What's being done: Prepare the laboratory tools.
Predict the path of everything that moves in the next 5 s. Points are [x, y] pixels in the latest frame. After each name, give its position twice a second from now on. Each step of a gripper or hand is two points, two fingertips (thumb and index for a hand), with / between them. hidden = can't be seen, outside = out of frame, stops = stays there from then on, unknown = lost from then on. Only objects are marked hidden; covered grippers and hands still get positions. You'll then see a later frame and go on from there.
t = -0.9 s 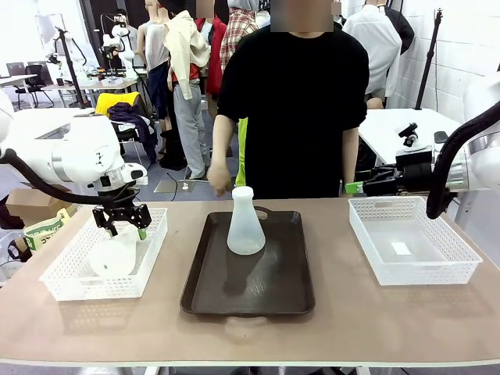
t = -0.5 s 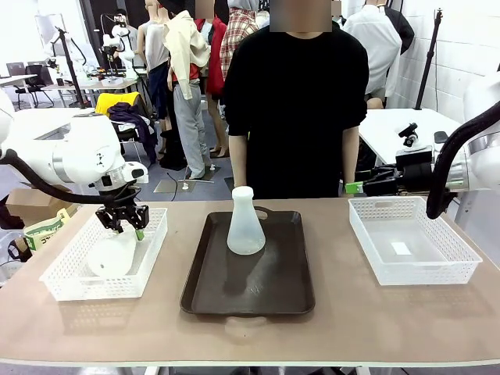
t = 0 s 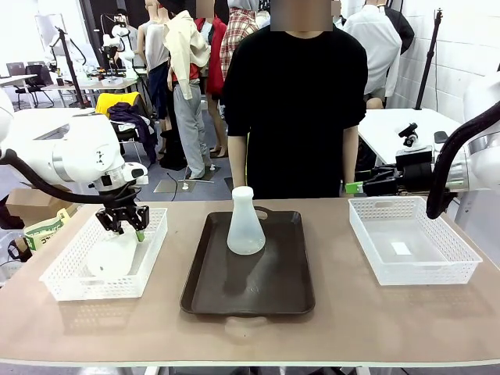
translucent plastic conical flask: [114, 252] [114, 252] [114, 252] [114, 252] [112, 249] [100, 239] [89, 229] [87, 227] [87, 227] [87, 227] [112, 200]
hand on the right: [341, 202]/[345, 213] [341, 202]/[345, 213] [340, 202]/[344, 213] [341, 202]/[345, 213] [339, 199]/[343, 209] [328, 184]/[334, 193] [317, 169]/[325, 176] [301, 157]/[301, 172] [291, 170]/[290, 193] stops
robot's left gripper: [141, 241]/[125, 241] [141, 240]/[125, 240] [141, 240]/[125, 240] [141, 240]/[125, 240] [139, 238]/[123, 238] [125, 219]/[107, 219] [122, 205]/[103, 205] [121, 205]/[103, 205] [121, 206]/[103, 206] [121, 206]/[103, 206] [142, 178]/[128, 175]

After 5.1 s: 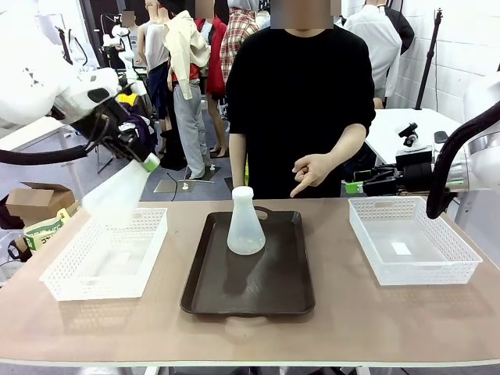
translucent plastic conical flask: [119, 194] [156, 192] [165, 205] [185, 218] [210, 238] [235, 250] [237, 257] [236, 260] stops
hand on the left: [244, 206]/[239, 216] [242, 206]/[237, 216] [242, 206]/[237, 216] [242, 206]/[237, 216] [241, 207]/[236, 216] [240, 209]/[235, 219] [234, 209]/[229, 219] [230, 212]/[224, 221] [226, 214]/[221, 224] [222, 216]/[217, 226] [222, 215]/[217, 225]
hand on the right: [293, 171]/[291, 196] [291, 169]/[289, 195] [290, 168]/[288, 195] [292, 169]/[291, 195] [302, 170]/[303, 192] [326, 180]/[330, 186] [325, 197]/[330, 205] [323, 202]/[327, 211] [321, 205]/[324, 215] stops
robot's left gripper: [151, 170]/[139, 166] [181, 164]/[181, 157] [173, 182]/[185, 172] [181, 183]/[192, 173] [219, 214]/[227, 202] [240, 227]/[245, 214] [243, 235]/[248, 222] [236, 241]/[245, 222] [229, 248]/[239, 228] stops

